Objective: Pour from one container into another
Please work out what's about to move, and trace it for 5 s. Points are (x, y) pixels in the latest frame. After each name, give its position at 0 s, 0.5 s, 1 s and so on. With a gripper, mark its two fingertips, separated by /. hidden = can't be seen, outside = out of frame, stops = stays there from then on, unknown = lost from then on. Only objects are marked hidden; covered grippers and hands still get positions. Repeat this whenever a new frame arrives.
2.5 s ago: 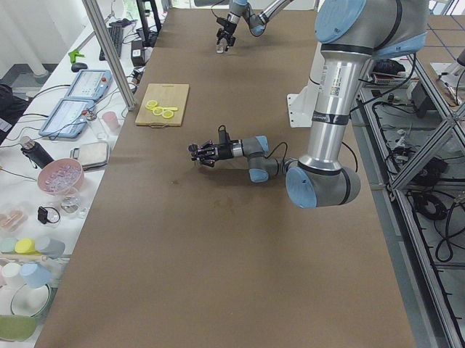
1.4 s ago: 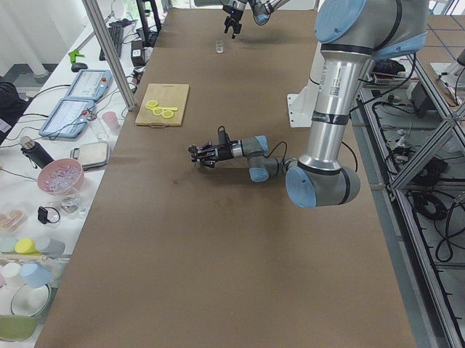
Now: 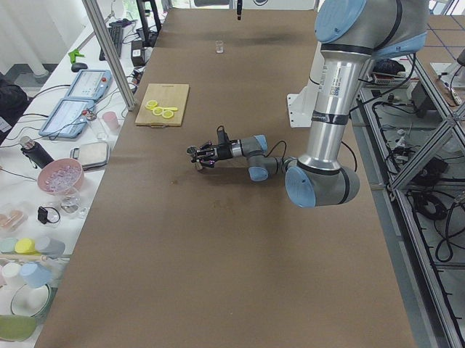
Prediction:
robot's left gripper: (192, 161)/(191, 156) (191, 160)/(191, 155) (191, 161)/(191, 154) (192, 161)/(191, 152) (193, 164)/(193, 149) (191, 162)/(191, 146) (191, 157)/(190, 141) (189, 150)/(188, 134) (179, 142)/(180, 128) (179, 140)/(186, 128) (177, 135)/(189, 125)
robot's right gripper: (240, 22)/(241, 17) (241, 14)/(244, 9) (242, 14)/(245, 8) (243, 14)/(244, 8) (242, 13)/(242, 6) (241, 12)/(242, 6) (240, 12)/(240, 6) (239, 12)/(240, 6) stops

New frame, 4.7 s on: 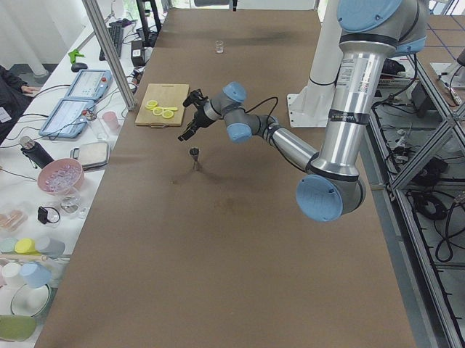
robot's left gripper: (180, 139)/(189, 128) (174, 135)/(187, 125) (168, 138)/(182, 126) (163, 157)/(179, 144) (175, 196)/(189, 177) (207, 232)/(216, 208) (221, 247)/(227, 221) (227, 255)/(232, 228) (230, 261)/(234, 233) stops

